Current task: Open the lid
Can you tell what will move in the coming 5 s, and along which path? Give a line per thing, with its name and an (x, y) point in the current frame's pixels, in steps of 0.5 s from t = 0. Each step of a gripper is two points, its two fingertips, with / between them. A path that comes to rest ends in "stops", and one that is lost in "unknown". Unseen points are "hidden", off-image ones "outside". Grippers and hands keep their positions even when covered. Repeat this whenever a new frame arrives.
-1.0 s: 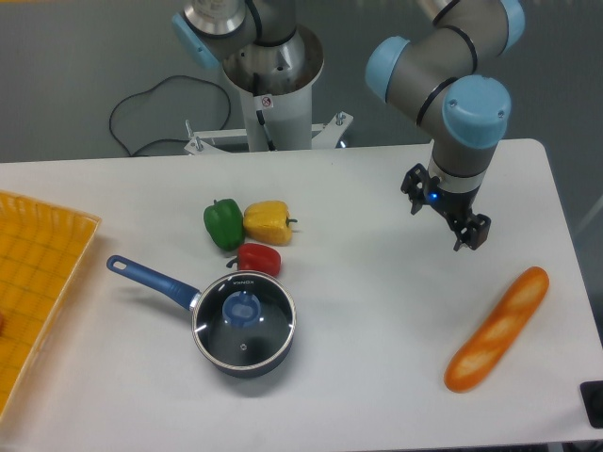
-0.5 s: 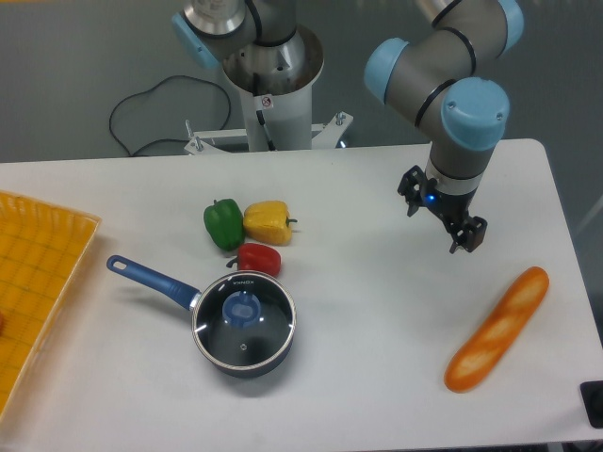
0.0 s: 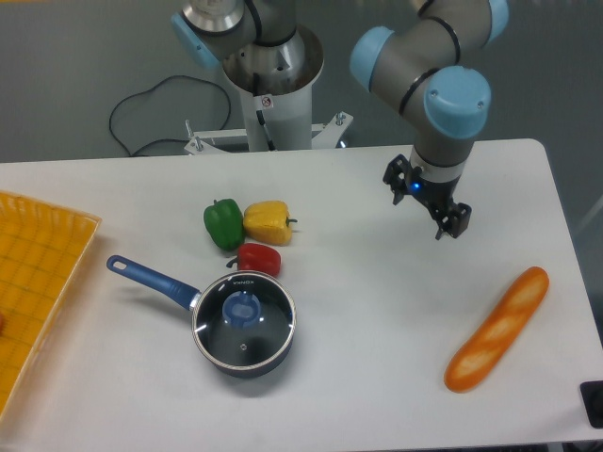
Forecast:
gripper: (439, 236)/(400, 204) (418, 217)/(376, 188) (381, 229)/(337, 203) (337, 236)/(288, 218) (301, 248)/(250, 237) (288, 265)/(236, 257) (275, 278)/(223, 271) (267, 301)/(214, 295) (271, 305)/(218, 299) (272, 310)/(220, 304) (273, 316)/(221, 310)

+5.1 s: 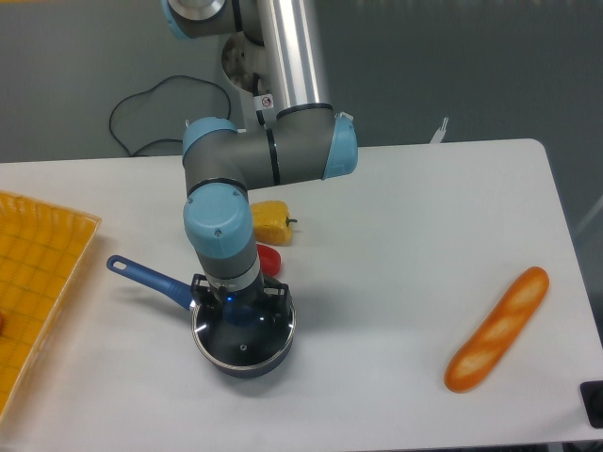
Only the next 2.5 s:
glass lid with blue knob: (244, 320) (248, 322) (248, 319) (251, 310) (277, 298) (323, 288)
gripper: (273, 317)/(222, 311) (267, 319)/(229, 314) (261, 317)/(233, 314) (261, 305)/(234, 302) (288, 293)/(261, 288) (340, 282)/(312, 276)

